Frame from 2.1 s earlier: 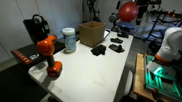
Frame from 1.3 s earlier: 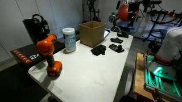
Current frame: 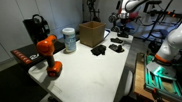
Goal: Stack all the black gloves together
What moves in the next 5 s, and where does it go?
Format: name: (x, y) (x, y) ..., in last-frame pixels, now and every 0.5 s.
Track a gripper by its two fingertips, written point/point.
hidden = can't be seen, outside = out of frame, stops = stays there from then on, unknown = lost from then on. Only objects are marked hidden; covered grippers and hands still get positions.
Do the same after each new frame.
black glove with yellow tag: (117, 41) (117, 41) (117, 41) (116, 41) (117, 39) (118, 38) (119, 36) (119, 36) (118, 39) (117, 42) (117, 46)
gripper: (124, 32)/(122, 34) (121, 36)/(119, 39) (119, 39)/(117, 41) (118, 40)/(117, 41) (118, 41)/(117, 41) (120, 36)/(120, 36) (121, 35)/(121, 35) (121, 35)/(121, 35) (119, 39)/(119, 39) (118, 44)/(118, 44) (116, 44)/(114, 44)

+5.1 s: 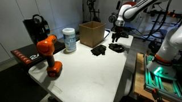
black fingerless glove: (99, 50) (99, 50) (99, 50) (99, 50) (98, 50) (100, 50) (104, 44) (110, 37) (116, 31) (119, 28) (123, 27)
gripper: (116, 42)/(113, 43) (117, 36)/(115, 38) (113, 38)/(111, 40) (107, 42)/(105, 44) (102, 46)/(101, 47) (103, 47)/(103, 47) (107, 41)/(107, 41) (114, 30)/(114, 30) (119, 27)/(119, 27) (121, 24)/(120, 24) (128, 21)/(128, 21)

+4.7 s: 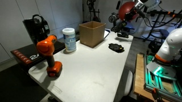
black fingerless glove: (120, 27) (125, 27) (123, 28) (122, 31) (122, 34) stops
gripper: (123, 23)/(123, 22) (129, 22)/(129, 22) (127, 23)/(127, 23) (126, 28)/(126, 28) (127, 32)/(127, 32) (129, 33)/(127, 32) (131, 29)/(126, 29) (130, 27)/(125, 27) (129, 29)/(126, 29) (126, 29)/(124, 30) (125, 32)/(123, 33)

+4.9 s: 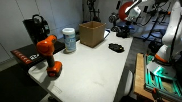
black fingerless glove: (122, 34) (122, 34) (121, 35) (120, 31) (118, 31) (118, 32) (117, 37) (117, 42) (116, 44) stops
black glove with grey cuff: (123, 35) (123, 35) (124, 35) (123, 31) (122, 30) (122, 32) (123, 37) (122, 42) (122, 45) stops
gripper: (125, 32)/(124, 32) (123, 35)/(122, 35) (123, 35)/(122, 35) (122, 31)/(122, 31) (120, 30)/(120, 30) (120, 31)/(120, 31) (120, 37)/(120, 37) (119, 42)/(118, 42) (118, 45)/(118, 45) (119, 45)/(118, 45) (122, 43)/(119, 44)

